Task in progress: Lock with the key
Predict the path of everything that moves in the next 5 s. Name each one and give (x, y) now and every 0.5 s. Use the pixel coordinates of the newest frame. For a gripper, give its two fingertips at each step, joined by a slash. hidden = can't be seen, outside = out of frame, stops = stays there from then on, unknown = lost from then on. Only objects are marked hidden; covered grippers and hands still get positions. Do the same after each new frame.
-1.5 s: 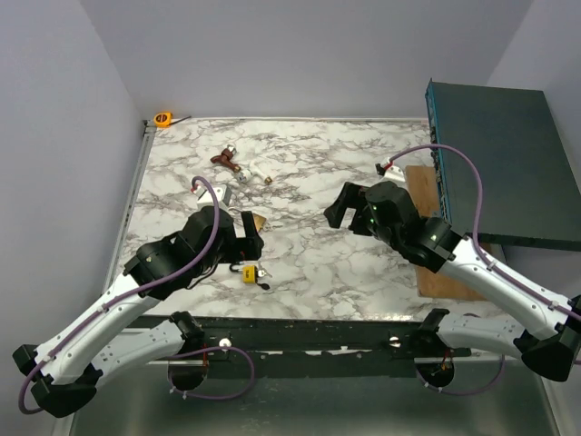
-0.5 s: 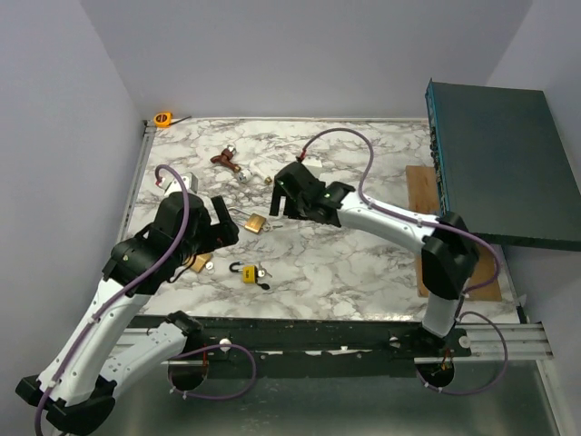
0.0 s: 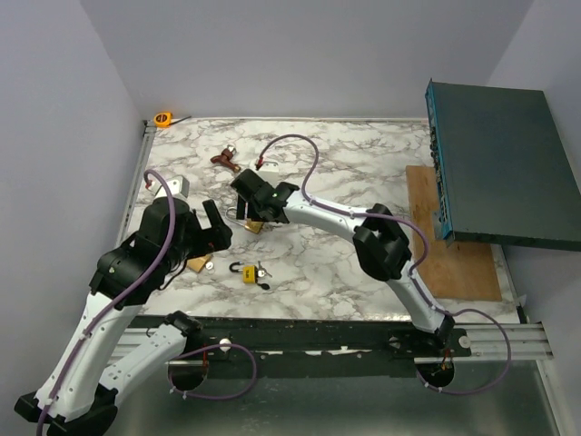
long-shackle brass padlock: (248, 220) (248, 220) (248, 220) (246, 221) (252, 227) (268, 226) (275, 209) (282, 196) (287, 198) (290, 192) (292, 193)
robot's left gripper: (197, 240)/(230, 233) (191, 241)/(225, 234) (192, 242)/(225, 235) (192, 242)/(225, 235) (199, 244)/(231, 235) (221, 253)/(249, 241) (232, 228)/(256, 227) (228, 200)/(250, 224) (241, 195)/(258, 217) (255, 189)/(267, 206) (267, 191)/(278, 208)
robot's right gripper: (244, 215)/(269, 216) (247, 217)/(269, 217) (246, 217)/(267, 217) (246, 222)/(267, 220) (259, 223)/(268, 222) (281, 223)/(292, 223) (287, 201)/(299, 200) (296, 191)/(308, 188) (300, 193)/(312, 188) (305, 185)/(316, 181) (306, 189)/(318, 184)

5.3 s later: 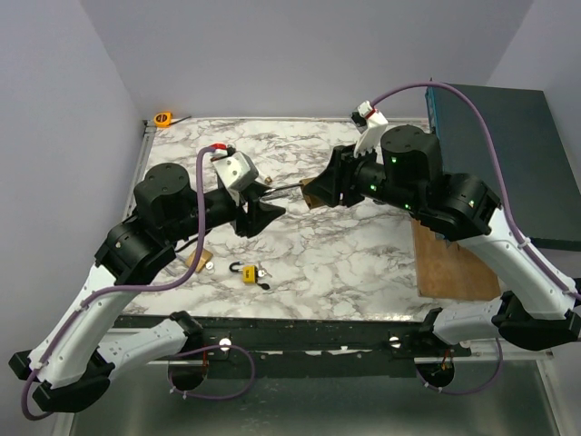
long-shackle brass padlock: (293, 193) (296, 194) (298, 194) (296, 196) (279, 207) (260, 217) (267, 211) (271, 205) stops
small silver key: hidden hidden hidden hidden hidden (306, 219) (312, 210) (315, 203) (315, 202) hidden hidden
robot's left gripper: (276, 195)/(285, 210) (280, 197)/(284, 203) (282, 198)/(286, 204) (284, 199)/(284, 199) (260, 203)/(260, 203) (244, 215)/(244, 215) (248, 206)/(248, 206) (255, 201)/(255, 201) stops
robot's right gripper: (308, 186)/(319, 182) (311, 188)/(323, 184) (311, 187)/(323, 183) (312, 186)/(324, 182) (321, 194)/(339, 173) (300, 208)/(303, 170) (297, 217)/(292, 187) (299, 211)/(292, 187) (290, 211)/(285, 193) (285, 211)/(281, 195) (282, 211)/(279, 198)

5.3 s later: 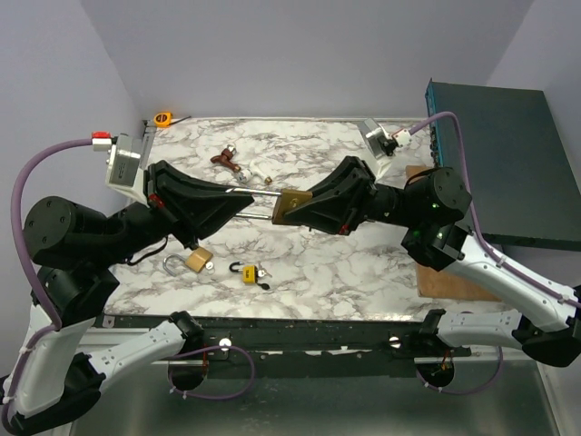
long-shackle brass padlock: (270, 204) (284, 219) (296, 238) (297, 247) (297, 250) (296, 247) (296, 244) (296, 236) stops
robot's left gripper: (254, 194)/(254, 194) (252, 211)/(255, 219) (266, 241)/(268, 249) (269, 255)/(269, 255) (268, 261)/(268, 261) (270, 259)/(270, 259) (272, 255)/(272, 255) (276, 242)/(276, 242) (277, 236)/(277, 236) (277, 238)/(277, 238) (280, 244)/(280, 244)
robot's right gripper: (283, 208)/(283, 205) (305, 223)/(305, 219) (312, 240)/(312, 236) (314, 248)/(314, 243) (313, 250)/(312, 245) (311, 248)/(310, 243) (309, 245)/(308, 240) (306, 234)/(305, 230) stops

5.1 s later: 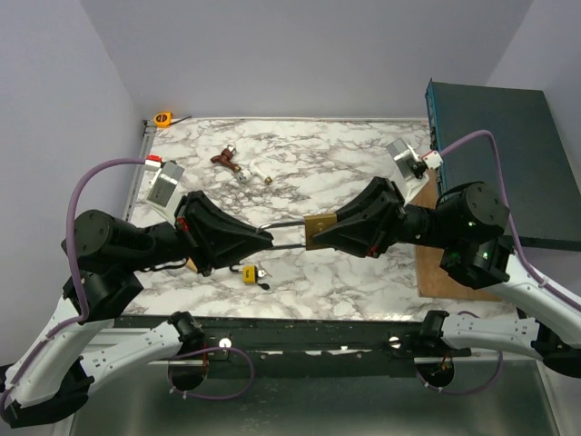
long-shackle brass padlock: (298, 233) (299, 236) (299, 236) (300, 235) (299, 229) (296, 226) (292, 231) (294, 238) (293, 244) (282, 247) (273, 250)
robot's left gripper: (281, 244)/(281, 244) (283, 246)/(283, 246) (283, 247)/(283, 247) (288, 246)/(288, 246) (286, 235)/(286, 235) (281, 230)/(281, 230) (278, 237)/(278, 237) (281, 241)/(281, 241) (275, 245)/(275, 245) (255, 248)/(255, 248) (255, 250)/(255, 250)
robot's right gripper: (305, 233)/(304, 228) (304, 236)/(303, 231) (304, 237)/(303, 231) (304, 236)/(303, 230) (304, 230)/(303, 225) (301, 229)/(301, 224) (281, 244)/(284, 231) (280, 254)/(287, 227) (303, 255)/(310, 222) (317, 254)/(318, 234) (309, 248)/(309, 242)

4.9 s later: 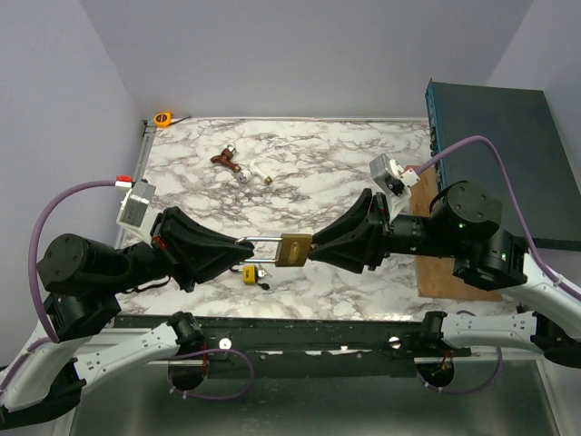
long-shackle brass padlock: (273, 250) (274, 251) (271, 254) (264, 250) (261, 231) (284, 193) (296, 180) (314, 194) (313, 198) (312, 202) (311, 205)
small silver key: (313, 249) hidden hidden (322, 245) (327, 219) hidden hidden hidden hidden hidden hidden
robot's left gripper: (255, 250)/(255, 250) (255, 251)/(255, 251) (255, 251)/(255, 251) (242, 254)/(242, 254) (237, 238)/(237, 238) (269, 185)/(269, 185) (288, 170)/(288, 170) (310, 186)/(310, 186) (310, 194)/(313, 191) (296, 204)/(312, 193) (283, 193)/(301, 181)
robot's right gripper: (309, 251)/(309, 239) (310, 247)/(310, 246) (314, 248)/(314, 248) (325, 248)/(325, 248) (335, 222)/(335, 222) (314, 194)/(314, 194) (335, 184)/(335, 184) (334, 189)/(334, 189) (334, 194)/(334, 194) (340, 200)/(340, 200) (331, 204)/(345, 206)

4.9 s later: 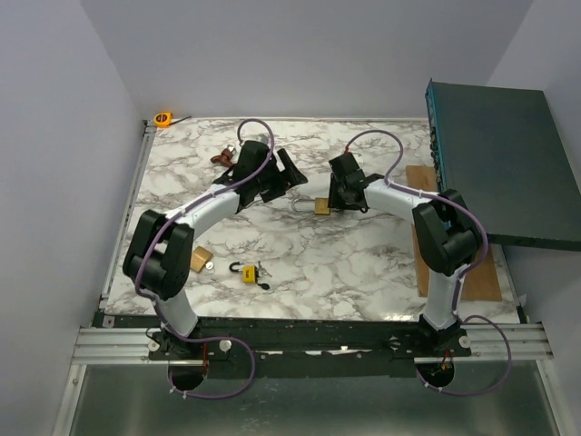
yellow padlock with black shackle: (247, 272) (247, 272) (247, 272) hidden hidden hidden hidden (284, 236) (293, 231) (292, 225) (291, 225)
robot's left gripper: (286, 192)/(305, 181) (252, 224)/(273, 211) (203, 254)/(222, 235) (191, 261)/(209, 241) (194, 260)/(212, 240) (206, 253)/(222, 236) (238, 250)/(253, 245) (248, 220)/(261, 232) (266, 224)/(276, 245) (269, 215)/(279, 234) (278, 221)/(285, 236)
robot's right gripper: (333, 205)/(345, 206) (327, 188)/(349, 190) (277, 228)/(301, 225) (239, 279)/(259, 271) (241, 277)/(259, 270) (253, 273)/(259, 270) (275, 258)/(286, 255) (294, 236)/(306, 231) (301, 233)/(313, 227) (299, 227)/(311, 220) (298, 228)/(310, 222)

